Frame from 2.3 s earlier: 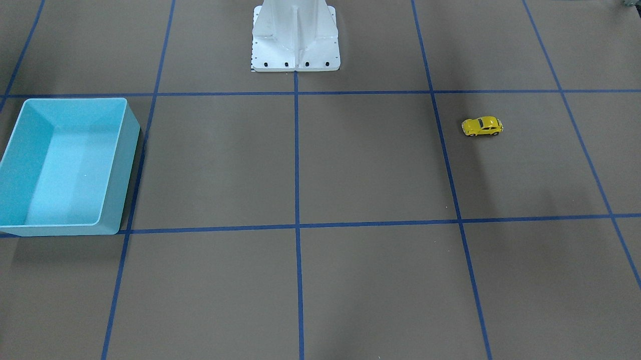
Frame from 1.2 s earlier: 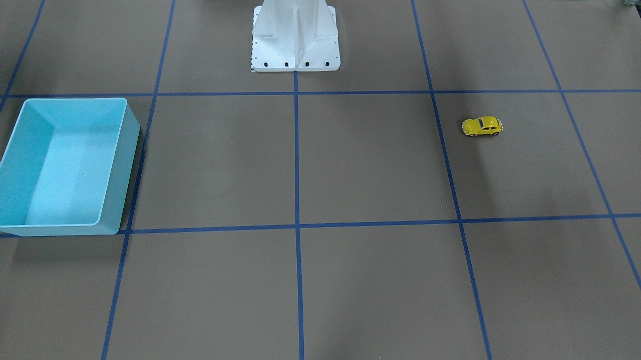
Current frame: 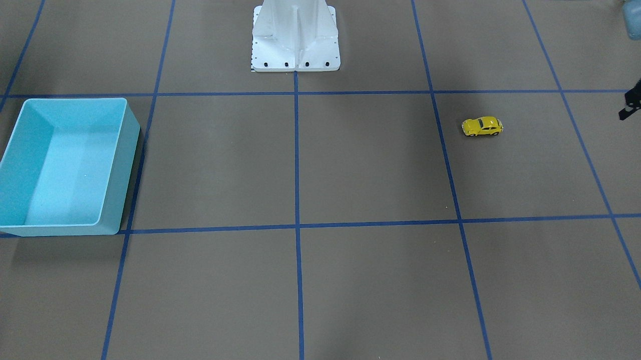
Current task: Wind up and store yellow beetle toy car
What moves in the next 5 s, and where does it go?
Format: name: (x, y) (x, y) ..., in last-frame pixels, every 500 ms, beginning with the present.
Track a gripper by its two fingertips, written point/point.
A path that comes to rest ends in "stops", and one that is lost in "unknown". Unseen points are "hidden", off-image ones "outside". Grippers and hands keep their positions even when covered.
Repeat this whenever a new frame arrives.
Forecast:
robot's left gripper: outside/(620, 117) (585, 126)/(548, 107) (534, 117)/(504, 94) (519, 120)/(502, 94) (503, 118)/(496, 92) (494, 127)/(488, 100) (488, 133)/(480, 106) (481, 135)/(475, 108) (480, 137)/(475, 110) stops

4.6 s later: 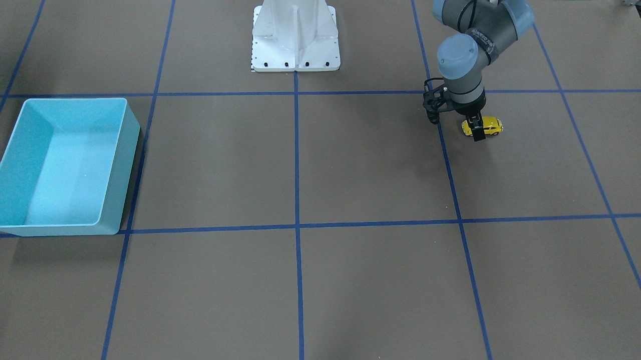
yellow beetle toy car: (482, 126) (482, 126) (482, 126) (482, 126) (482, 126) (482, 126) (482, 125) (481, 123) (479, 119) (469, 133) (461, 143)
robot's left gripper: (480, 138)/(473, 111) (480, 140)/(472, 113) (480, 140)/(473, 114) (481, 140)/(475, 115) (481, 140)/(474, 115) (477, 138)/(471, 114) (476, 136)/(472, 117) (473, 132)/(470, 117) (469, 128)/(465, 113) (458, 139)/(455, 124) (456, 162)/(452, 146)

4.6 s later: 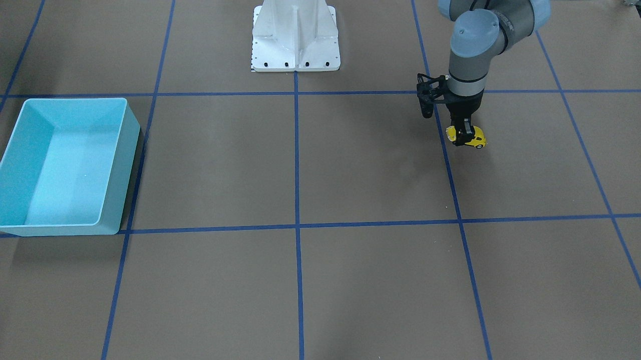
yellow beetle toy car: (467, 136) (460, 145) (453, 153) (446, 159) (442, 160) stops
robot's left gripper: (459, 144)/(456, 129) (454, 166)/(451, 150) (446, 170)/(442, 154) (439, 169)/(435, 153) (434, 169)/(431, 153) stops

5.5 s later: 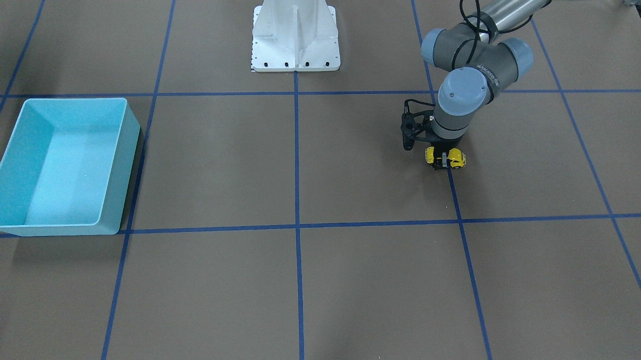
yellow beetle toy car: (445, 157) (449, 156) (453, 155) (455, 153) (458, 152) (461, 151) (464, 150) (464, 152) (461, 155) (457, 158) (453, 164)
robot's left gripper: (436, 166)/(435, 149) (440, 165)/(439, 149) (443, 163)/(442, 147) (446, 161)/(445, 145) (448, 160)/(447, 144) (451, 159)/(451, 143) (455, 158)/(454, 142) (457, 157)/(457, 141) (458, 158)/(457, 143) (452, 166)/(449, 150) (439, 180)/(434, 163)

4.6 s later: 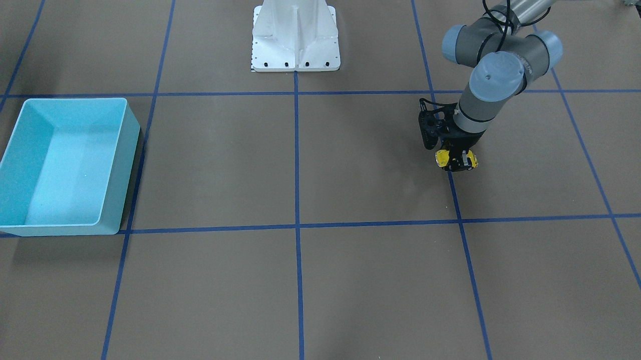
yellow beetle toy car: (457, 159) (452, 165) (448, 172) (444, 176) (443, 177) (442, 178) (442, 178) (446, 177) (450, 175) (452, 173) (455, 173)
robot's left gripper: (450, 168)/(445, 152) (438, 181)/(434, 165) (439, 184)/(435, 168) (436, 186)/(433, 169) (434, 186)/(431, 170) (433, 187)/(430, 171) (434, 187)/(431, 170) (437, 186)/(435, 169) (440, 183)/(438, 167) (442, 182)/(440, 166) (444, 181)/(443, 165)

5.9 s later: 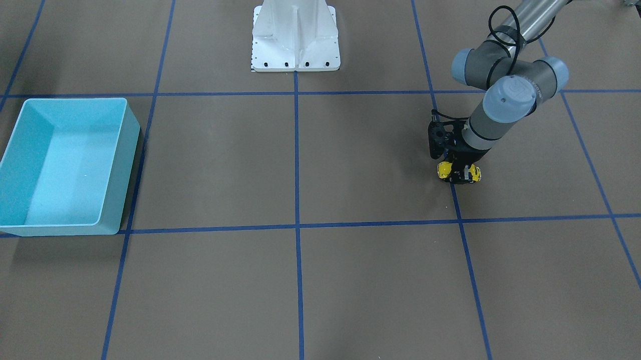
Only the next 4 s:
yellow beetle toy car: (459, 172) (461, 172) (465, 172) (469, 171) (462, 170) (443, 168) (350, 157) (257, 146) (201, 140)
robot's left gripper: (449, 180)/(447, 165) (450, 180)/(449, 164) (454, 180)/(452, 164) (458, 180)/(456, 164) (461, 180)/(460, 164) (463, 185)/(461, 156) (466, 186)/(463, 157) stops

